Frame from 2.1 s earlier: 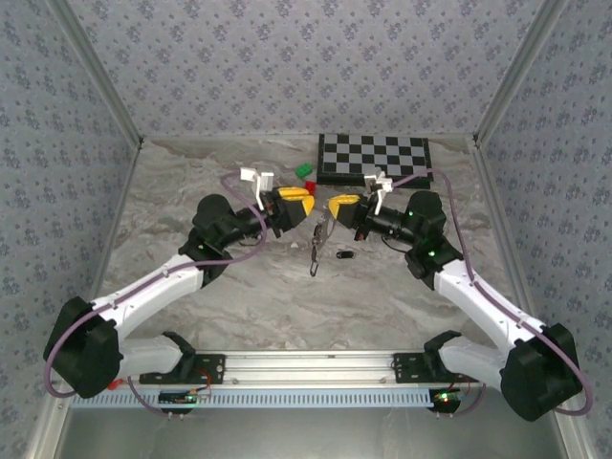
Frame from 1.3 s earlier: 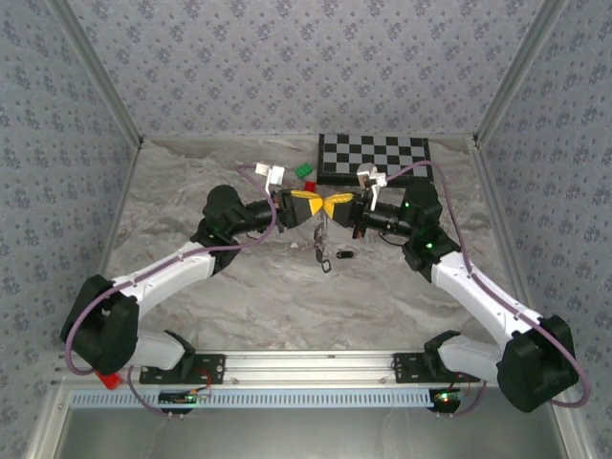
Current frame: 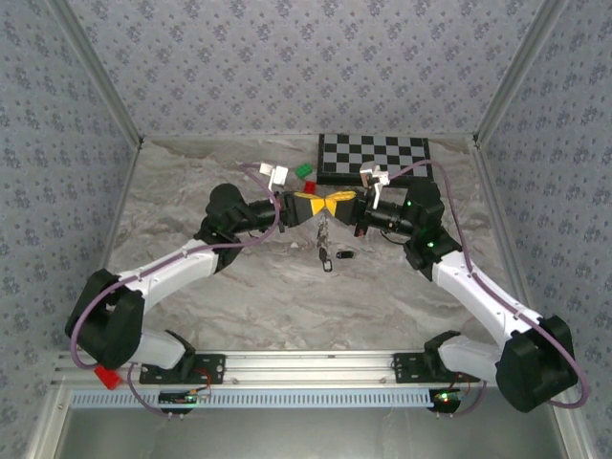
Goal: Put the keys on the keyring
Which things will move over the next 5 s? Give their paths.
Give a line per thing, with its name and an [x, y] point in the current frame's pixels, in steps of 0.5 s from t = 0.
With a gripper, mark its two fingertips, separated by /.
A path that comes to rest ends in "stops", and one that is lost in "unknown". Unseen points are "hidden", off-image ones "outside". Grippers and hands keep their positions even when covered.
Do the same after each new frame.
robot's right gripper: [327, 200]/[327, 200] [328, 200]/[328, 200] [340, 199]/[345, 193] [337, 202]/[342, 196] [328, 208]/[332, 202] [324, 209]/[325, 207] [326, 207]/[326, 207] [326, 203]/[326, 203] [327, 202]/[327, 202] [336, 204]/[343, 197] [336, 207]/[340, 202]

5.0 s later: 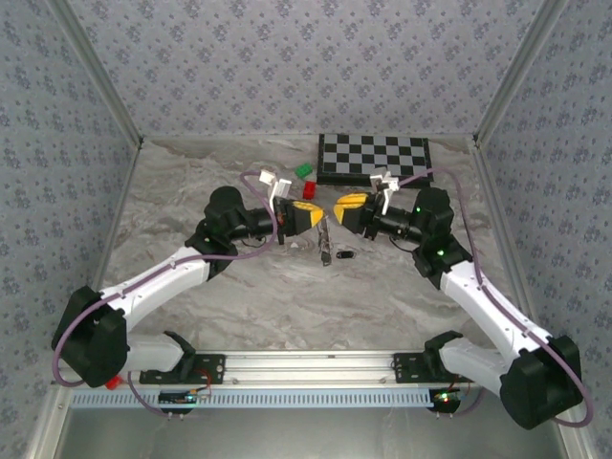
metal keyring with keys: [324, 235] [322, 233] [322, 234] [322, 234] [322, 234] [319, 235] [321, 235] [320, 234] [317, 233] [314, 232] [311, 230]
robot's left gripper: [322, 211]/[322, 211] [321, 210]/[321, 210] [321, 212]/[321, 212] [321, 214]/[321, 214] [321, 213]/[321, 213] [323, 209]/[323, 210] [321, 208]/[322, 210] [321, 209]/[321, 209] [321, 211]/[321, 211] [316, 208]/[316, 208] [308, 203]/[308, 203]
robot's right gripper: [335, 207]/[339, 202] [330, 214]/[332, 208] [327, 219]/[330, 211] [326, 217]/[327, 215] [326, 214]/[326, 214] [326, 211]/[326, 211] [327, 210]/[327, 210] [327, 210]/[327, 210] [328, 211]/[333, 205] [336, 207]/[344, 199] [339, 209]/[350, 202]

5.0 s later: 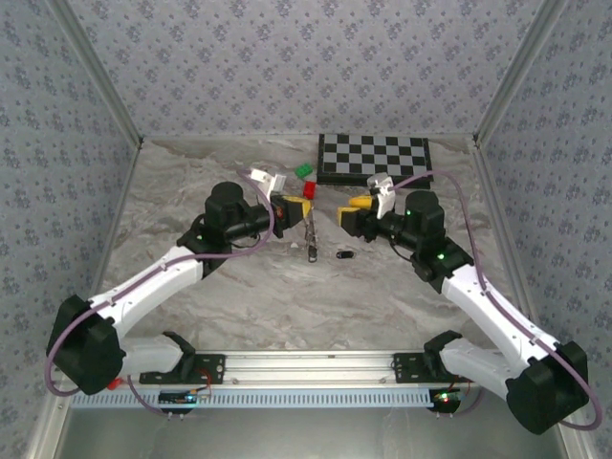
metal keyring with keys: [311, 230] [308, 233] [305, 235] [305, 241] [304, 244] [303, 245] stops
robot's left gripper: [308, 203]/[308, 203] [303, 204]/[303, 204] [302, 208]/[302, 208] [300, 219]/[300, 219] [299, 221]/[299, 221] [298, 221]/[298, 221] [296, 222]/[296, 222] stops
robot's right gripper: [339, 210]/[350, 203] [340, 220]/[351, 214] [342, 220]/[355, 215] [358, 244]/[368, 244] [350, 243]/[362, 244] [341, 255]/[351, 254] [343, 266]/[355, 263] [344, 268]/[352, 262] [349, 269]/[355, 264] [348, 266]/[353, 262] [349, 264]/[352, 261]

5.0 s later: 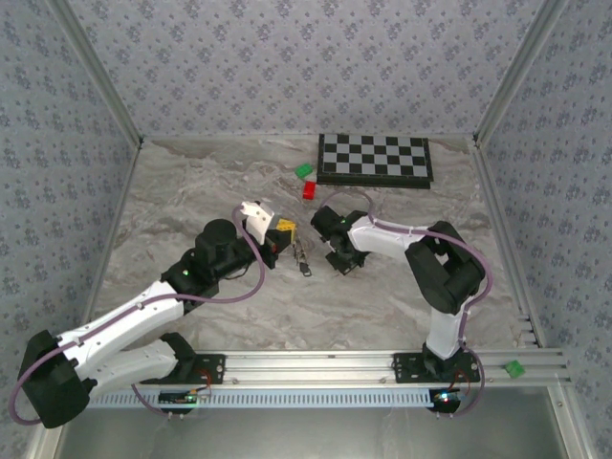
key with black tag: hidden [336, 252] [336, 257] [344, 269] [346, 270] [348, 269] hidden hidden [348, 274] stops
robot's right gripper: [349, 264]/[353, 261] [348, 259]/[348, 259] [347, 253]/[347, 253] [346, 273]/[346, 273] [347, 273]/[347, 273] [349, 281]/[349, 281] [352, 288]/[357, 286] [350, 279]/[359, 276] [352, 281]/[361, 279] [350, 283]/[357, 282] [349, 284]/[353, 283]

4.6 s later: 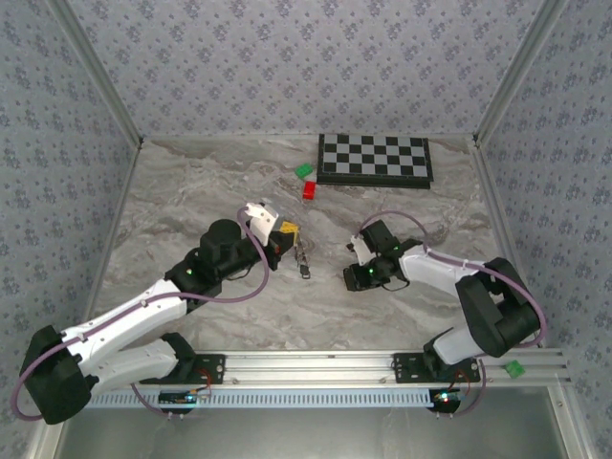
metal keyring with keys: [301, 250] [301, 250] [301, 250] [301, 250] [306, 249] [315, 248] [323, 251] [321, 255] stops
key with black tag: [348, 274] [346, 276] [346, 276] [349, 275] [356, 249] [352, 233] [339, 235] [334, 237] [333, 239] stops
robot's left gripper: [296, 228]/[296, 228] [296, 228]/[296, 228] [296, 228]/[296, 228] [296, 228]/[296, 228] [302, 228]/[302, 228] [313, 226]/[313, 226] [320, 228]/[320, 228] [320, 235]/[320, 235] stops
robot's right gripper: [349, 284]/[355, 283] [349, 284]/[353, 283] [350, 284]/[350, 284] [351, 269]/[351, 269] [360, 241]/[360, 241] [356, 226]/[356, 226] [341, 228]/[341, 228] [335, 232]/[335, 232] stops

